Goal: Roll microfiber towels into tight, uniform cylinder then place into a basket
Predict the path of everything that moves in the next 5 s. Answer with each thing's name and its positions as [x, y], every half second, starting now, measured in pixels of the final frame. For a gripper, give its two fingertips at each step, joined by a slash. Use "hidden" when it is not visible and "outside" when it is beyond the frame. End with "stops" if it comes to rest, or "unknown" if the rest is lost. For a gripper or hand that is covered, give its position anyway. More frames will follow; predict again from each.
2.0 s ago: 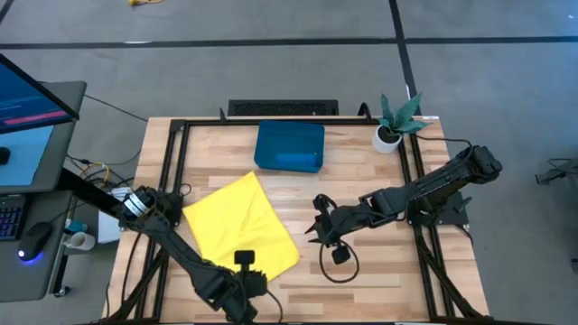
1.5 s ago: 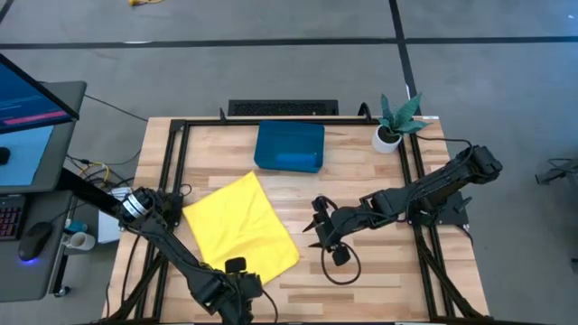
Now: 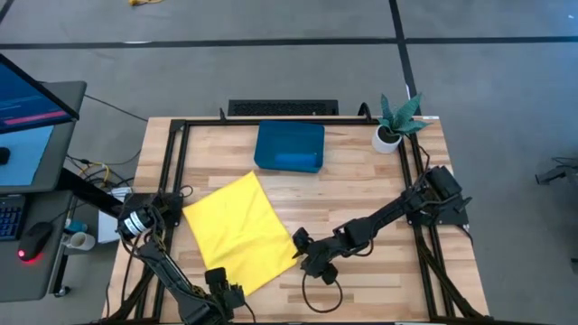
yellow microfiber towel: [240, 237] [240, 237] [240, 237] [240, 237] [240, 237] [241, 241] [244, 248] [247, 255] [252, 257] stops
robot's left gripper: [229, 292]/[231, 305] [231, 295]/[233, 308] [232, 296]/[235, 309] [230, 296]/[233, 309] [228, 293]/[231, 305] [232, 297]/[232, 298] [235, 310]/[235, 310] [230, 321]/[230, 321] [214, 320]/[214, 320] [233, 296]/[233, 296] [225, 271]/[225, 271]
robot's right gripper: [300, 267]/[292, 256] [297, 267]/[289, 256] [298, 266]/[290, 256] [298, 265]/[290, 255] [298, 261]/[294, 256] [298, 260]/[297, 260] [303, 265]/[303, 265] [305, 272]/[305, 272] [308, 288]/[308, 288] [301, 247]/[301, 247] [300, 237]/[300, 237]

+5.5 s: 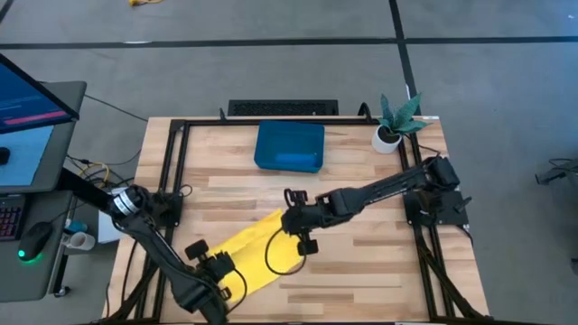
robot's left gripper: [217, 265]/[217, 265] [216, 257]/[216, 257] [218, 255]/[218, 255] [219, 253]/[219, 254] [219, 246]/[222, 252] [222, 248]/[225, 255] [240, 254]/[243, 259] [235, 250]/[237, 253] [231, 246]/[231, 246] [234, 247]/[234, 248] [226, 239]/[226, 240]
robot's right gripper: [288, 226]/[288, 226] [286, 217]/[286, 217] [286, 216]/[286, 216] [286, 215]/[286, 215] [286, 214]/[286, 214] [286, 216]/[286, 207] [297, 213]/[296, 202] [299, 237]/[298, 230] [285, 237]/[285, 232] [280, 250]/[280, 245] [286, 261]/[286, 257]

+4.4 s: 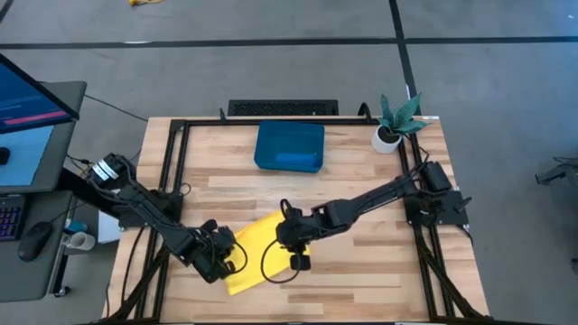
yellow microfiber towel: [257, 253] [259, 251] [259, 251] [263, 248] [272, 236] [276, 228] [276, 228] [276, 228] [276, 228] [277, 229] [283, 236]
robot's left gripper: [235, 248]/[235, 249] [227, 240]/[227, 240] [229, 242]/[229, 242] [242, 248]/[242, 248] [247, 246]/[248, 246] [246, 245]/[246, 245] stops
robot's right gripper: [281, 247]/[281, 243] [286, 261]/[286, 256] [290, 256]/[291, 251] [302, 250]/[303, 246] [309, 223]/[311, 219] [305, 216]/[307, 212] [275, 260]/[276, 255] [282, 276]/[282, 272] [289, 282]/[289, 278] [278, 272]/[279, 267] [296, 279]/[297, 275]

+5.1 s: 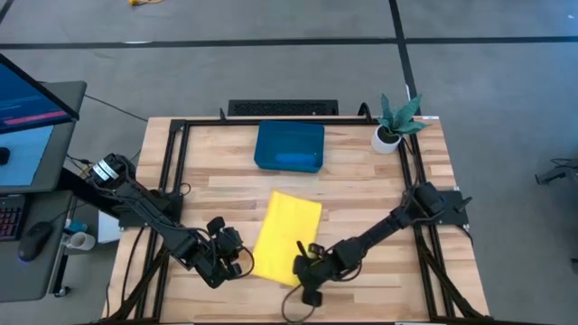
robot's left gripper: [244, 243]/[245, 247] [257, 255]/[258, 260] [262, 260]/[262, 266] [266, 248]/[267, 261] [278, 265]/[276, 280] [284, 281]/[281, 295] [277, 284]/[275, 299] [276, 278]/[276, 293] [275, 274]/[274, 287] [273, 270]/[271, 282] [269, 262]/[268, 270]
robot's right gripper: [302, 282]/[303, 278] [314, 270]/[315, 266] [315, 279]/[315, 274] [311, 273]/[311, 268] [329, 268]/[329, 264] [344, 263]/[344, 258] [348, 269]/[349, 264] [331, 288]/[331, 283] [317, 287]/[317, 278] stops

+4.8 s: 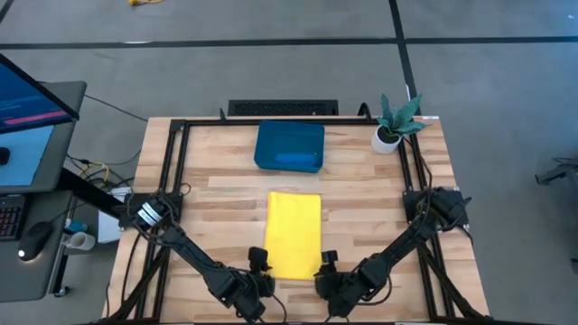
yellow microfiber towel: [293, 237] [292, 237] [292, 238] [293, 242] [295, 252] [296, 257] [297, 249] [298, 245] stops
robot's left gripper: [271, 264]/[270, 275] [268, 266]/[268, 270] [270, 271]/[270, 271] [272, 283]/[272, 283] [273, 301]/[273, 301] [272, 264]/[272, 264] [274, 232]/[274, 232] [277, 221]/[277, 221] [276, 220]/[277, 222] [272, 216]/[273, 223] [280, 239]/[282, 247]
robot's right gripper: [314, 287]/[313, 275] [314, 284]/[314, 274] [311, 273]/[312, 272] [315, 289]/[315, 289] [317, 312]/[317, 312] [324, 273]/[324, 273] [324, 251]/[324, 251] [325, 239]/[325, 239] [325, 239]/[325, 238] [330, 239]/[334, 231] [327, 256]/[330, 248]

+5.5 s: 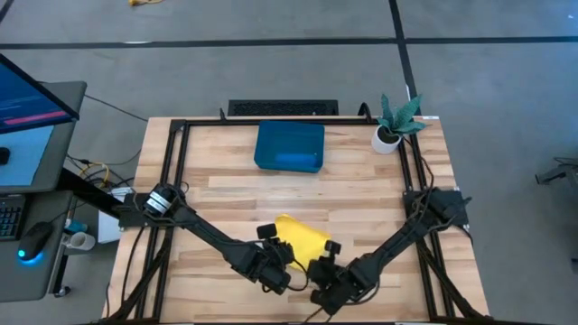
yellow microfiber towel: [299, 244] [299, 241] [299, 234] [299, 232] [298, 233] [291, 238] [281, 246] [277, 249] stops
robot's left gripper: [285, 245]/[287, 253] [281, 239]/[282, 247] [283, 225]/[284, 232] [296, 240]/[298, 248] [298, 241]/[300, 249] [286, 258]/[286, 266] [266, 264]/[263, 272] [266, 277]/[264, 285] [267, 275]/[266, 283] [267, 273]/[265, 282] [265, 271]/[264, 277]
robot's right gripper: [307, 269]/[309, 264] [310, 270]/[310, 269] [311, 272]/[311, 271] [327, 257]/[327, 255] [326, 257]/[327, 256] [326, 257]/[327, 256] [325, 258]/[326, 257] [308, 272]/[308, 267] [301, 282]/[298, 270] [300, 274]/[297, 261] [302, 272]/[301, 263]

